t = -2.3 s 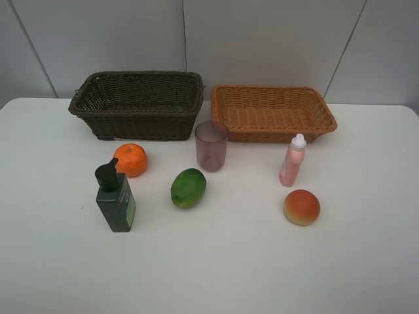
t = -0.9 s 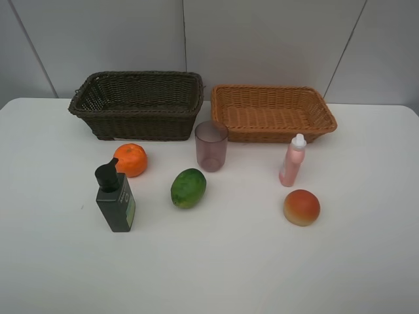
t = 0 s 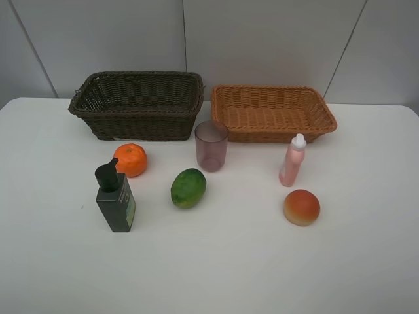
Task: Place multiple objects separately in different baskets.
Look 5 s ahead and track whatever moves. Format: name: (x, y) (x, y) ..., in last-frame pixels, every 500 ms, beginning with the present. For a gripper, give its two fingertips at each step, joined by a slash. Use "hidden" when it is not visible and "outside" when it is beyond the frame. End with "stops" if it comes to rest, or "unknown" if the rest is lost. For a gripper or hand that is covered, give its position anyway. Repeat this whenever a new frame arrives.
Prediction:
right gripper: outside outside outside outside (380, 174)/(379, 160) (344, 188)/(340, 174) (320, 197)/(316, 185) (299, 209)/(294, 198) (290, 221)/(286, 207) (289, 224)/(288, 206) (289, 224)/(290, 205)

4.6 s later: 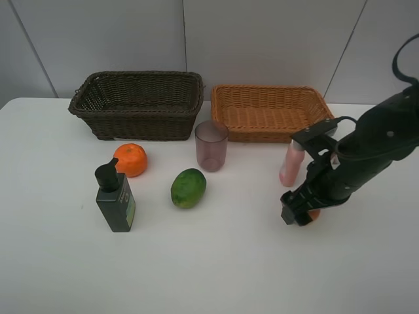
round bread bun: (302, 207) (302, 207) (302, 207) (302, 207) (302, 208) (302, 209) (303, 208) (305, 207) (317, 200) (331, 177) (320, 120)
right gripper: (288, 224)/(288, 205) (289, 224)/(290, 205) (288, 225)/(291, 205) (285, 228)/(295, 203) (296, 226)/(292, 201) (304, 224)/(289, 201) (305, 224)/(289, 200) (308, 222)/(290, 199) (321, 215)/(303, 190) (338, 191)/(316, 164) (322, 127)/(305, 109)

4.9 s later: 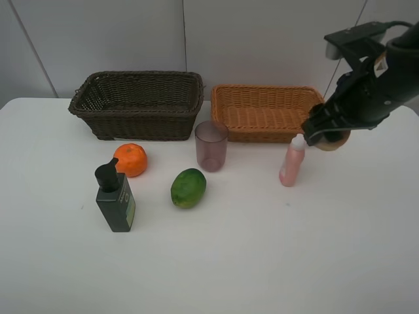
round bread bun: (329, 132) (293, 85) (289, 91) (285, 98) hidden hidden (275, 101) (275, 101) (275, 101) hidden hidden
right gripper: (334, 141)/(315, 115) (288, 87)/(277, 90) (285, 98)/(277, 93) (282, 108)/(278, 96) (274, 113)/(286, 97) (268, 110)/(295, 94) (268, 97)/(303, 81) (271, 101)/(314, 91) (276, 121)/(325, 116) (274, 143)/(322, 140) (274, 156)/(321, 154)

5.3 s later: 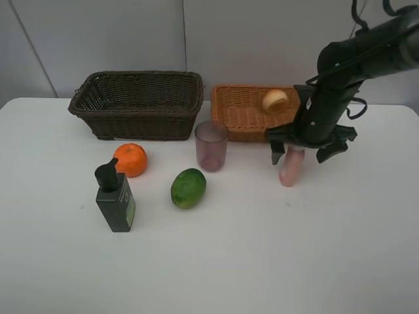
pink bottle with white cap: (292, 161) (292, 161) (297, 163) (297, 163) (302, 155) (310, 128) (280, 64) (214, 44) (172, 64) (161, 67) (165, 79)
right gripper: (274, 164)/(320, 162) (272, 164)/(316, 162) (286, 164)/(308, 158) (285, 165)/(307, 159) (288, 156)/(313, 149) (295, 129)/(323, 119) (266, 62)/(299, 52) (201, 43)/(228, 34) (160, 64)/(181, 57) (151, 67)/(169, 64) (157, 81)/(172, 78)

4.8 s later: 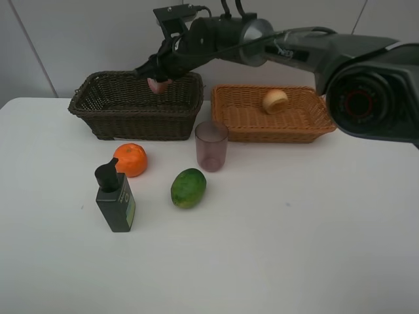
pink bottle with white cap: (163, 78) (167, 87) (168, 113) (166, 114) stops
right gripper: (155, 80)/(171, 77) (159, 83)/(176, 78) (154, 82)/(182, 72) (154, 73)/(189, 59) (162, 62)/(201, 45) (199, 59)/(237, 40) (249, 88)/(279, 76) outside outside outside outside

